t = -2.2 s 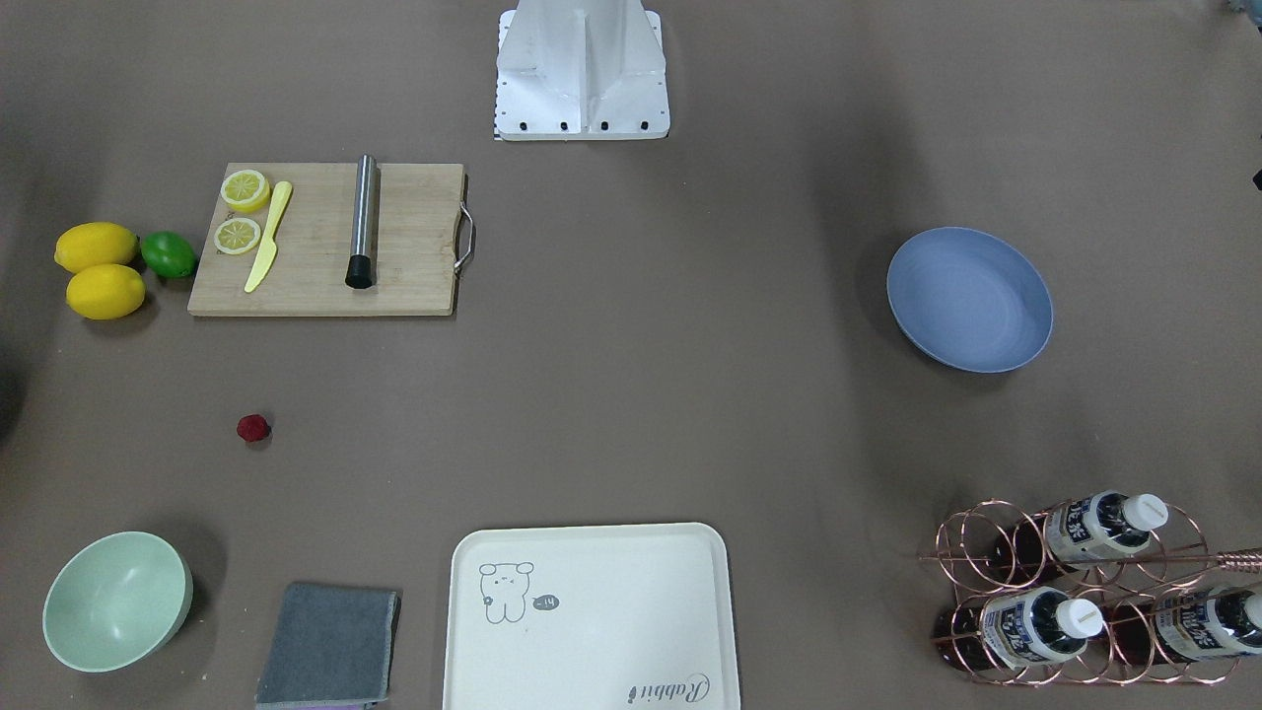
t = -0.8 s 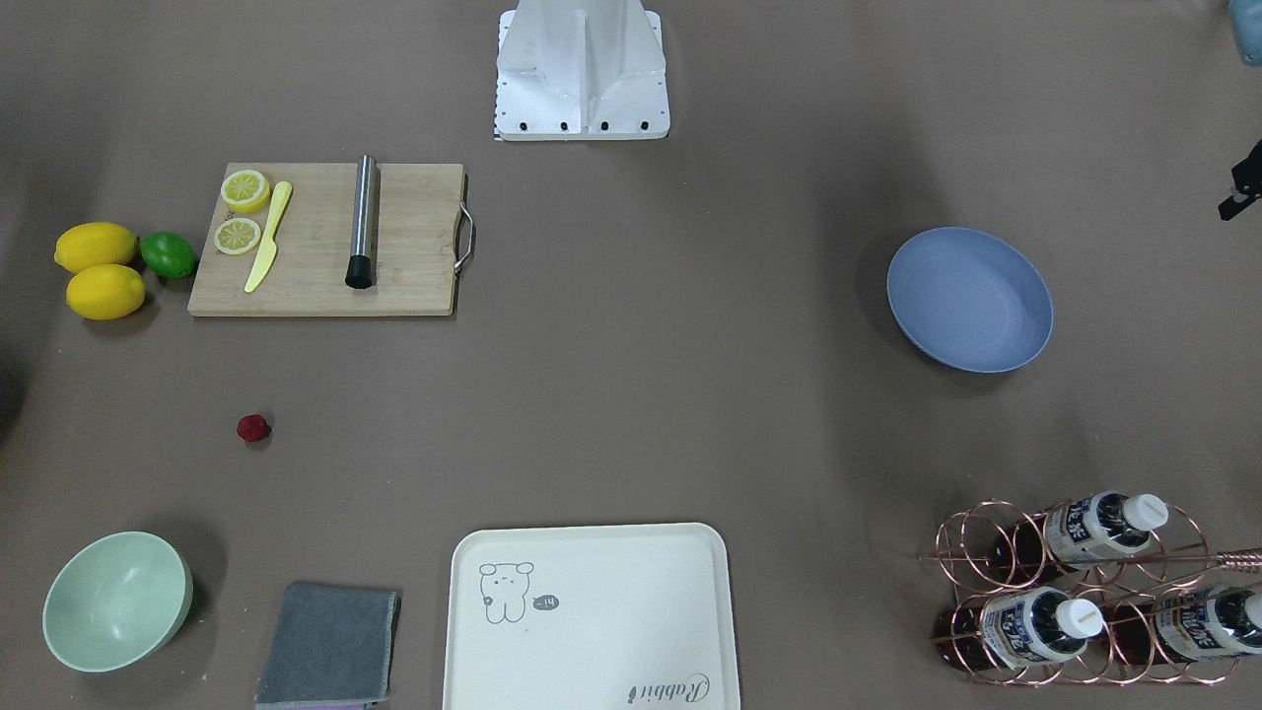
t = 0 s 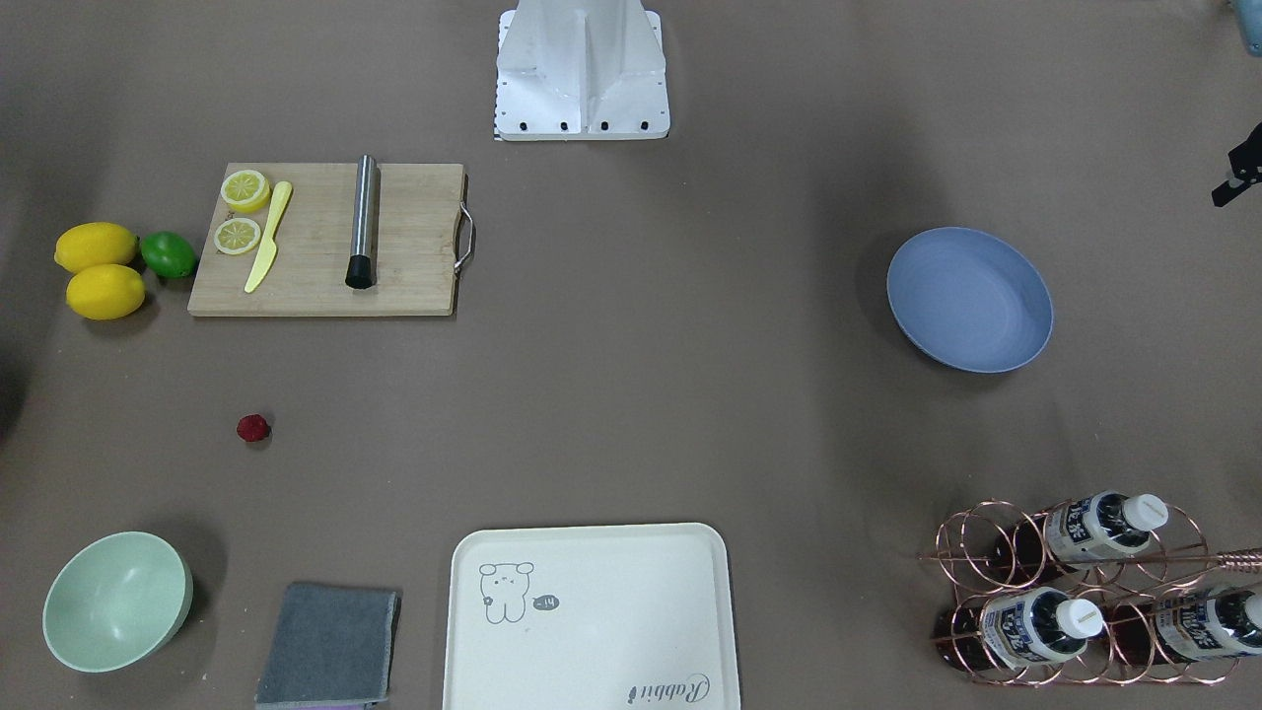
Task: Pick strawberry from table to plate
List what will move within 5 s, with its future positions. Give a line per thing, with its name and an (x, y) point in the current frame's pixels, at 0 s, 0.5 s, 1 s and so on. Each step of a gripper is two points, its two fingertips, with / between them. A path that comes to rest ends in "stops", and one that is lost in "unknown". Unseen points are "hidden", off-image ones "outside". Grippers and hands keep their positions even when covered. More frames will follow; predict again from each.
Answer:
blue plate: (970, 298) (970, 298) (970, 298) (970, 298) (970, 298) (970, 298) (970, 298) (970, 298) (960, 296) (950, 295) (934, 297)
robot's left gripper: outside/(1219, 202) outside/(1218, 198) outside/(1217, 199) outside/(1217, 200) outside/(1217, 194) outside/(1216, 193) outside/(1203, 198) (1161, 273)/(1098, 257) (1088, 315)/(1030, 301) (1045, 329)/(996, 317) (1009, 316)/(1004, 315)

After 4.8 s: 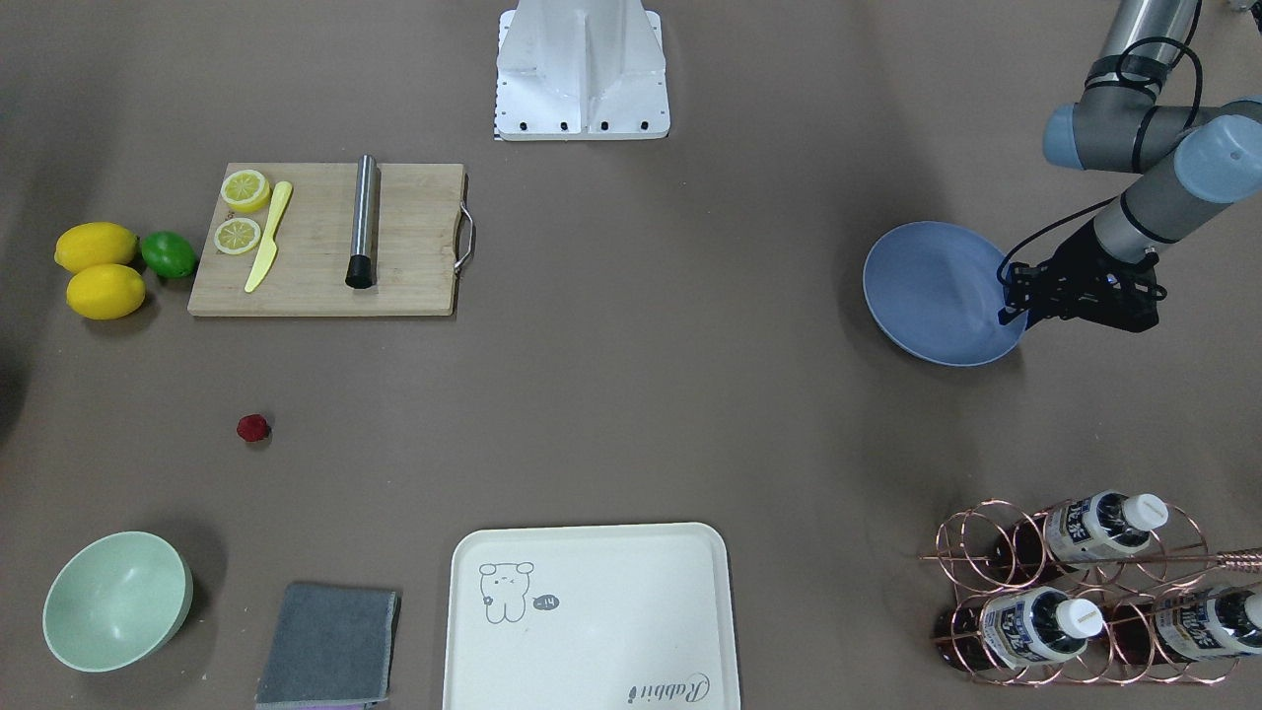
blue plate: (944, 294) (922, 301) (853, 303) (776, 302) (688, 295) (601, 288) (569, 284) (567, 286) stops
red strawberry: (252, 428) (252, 428) (252, 428) (252, 428) (252, 428) (252, 428) (252, 428) (266, 422) (292, 412) (391, 356) (502, 293)
robot's left gripper: (1020, 324)/(1000, 319) (1004, 311)/(1001, 310) (929, 307)/(927, 306) (783, 294)/(780, 294) (689, 282)/(686, 282) (658, 275)/(655, 275) (652, 271)/(649, 270) (659, 270)/(640, 269) (709, 279)/(655, 277) (855, 311)/(791, 303) (934, 321)/(868, 311)
robot's right gripper: outside outside outside outside (198, 351)/(122, 365) (278, 386)/(204, 403) (300, 406)/(231, 422) (279, 421)/(254, 427) (305, 411)/(280, 417) (450, 314)/(426, 317) (548, 271)/(527, 271)

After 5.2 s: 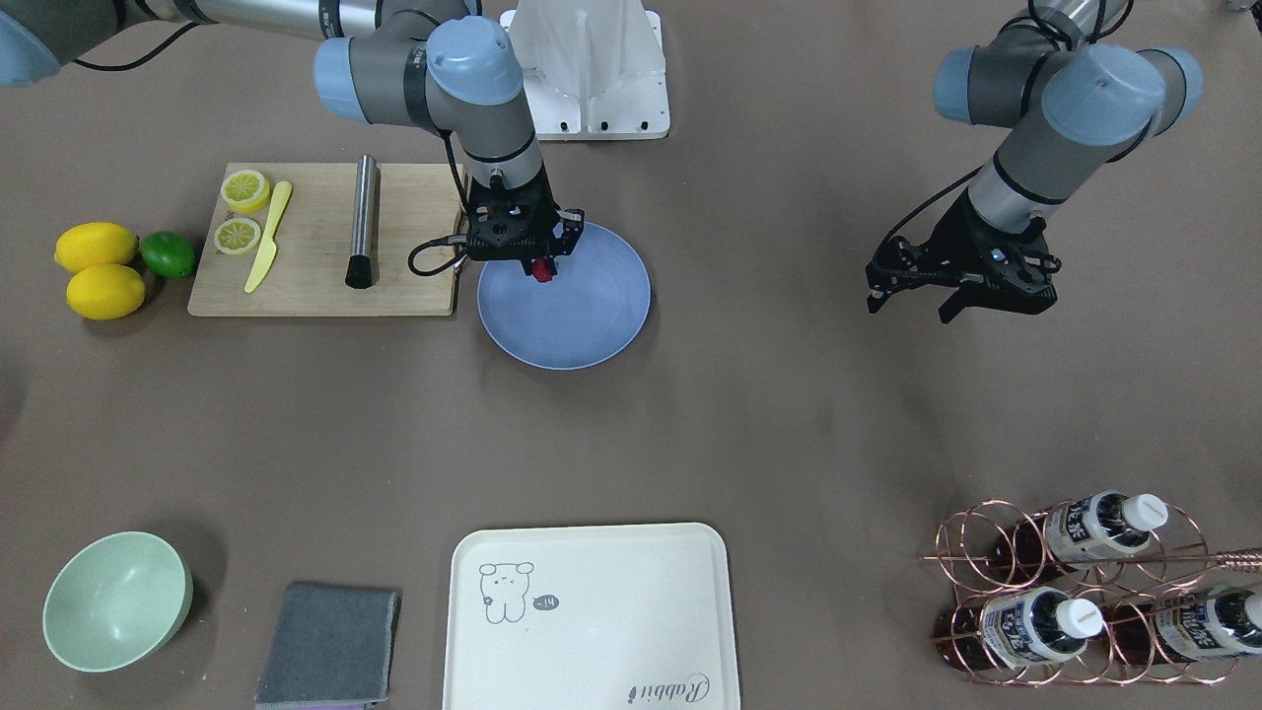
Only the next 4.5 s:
red strawberry: (544, 268) (554, 272) (563, 276) stops
robot's left gripper: (939, 318)/(873, 308) (943, 316)/(877, 306) (945, 317)/(879, 308) (957, 313)/(891, 305) (1102, 294)/(1032, 283) (1211, 267)/(1137, 251) (1235, 255)/(1160, 239) outside/(1201, 224) stops
robot's right gripper: (556, 272)/(535, 272) (570, 276)/(549, 277) (582, 277)/(539, 277) (500, 299)/(429, 299) (81, 336)/outside outside outside stops

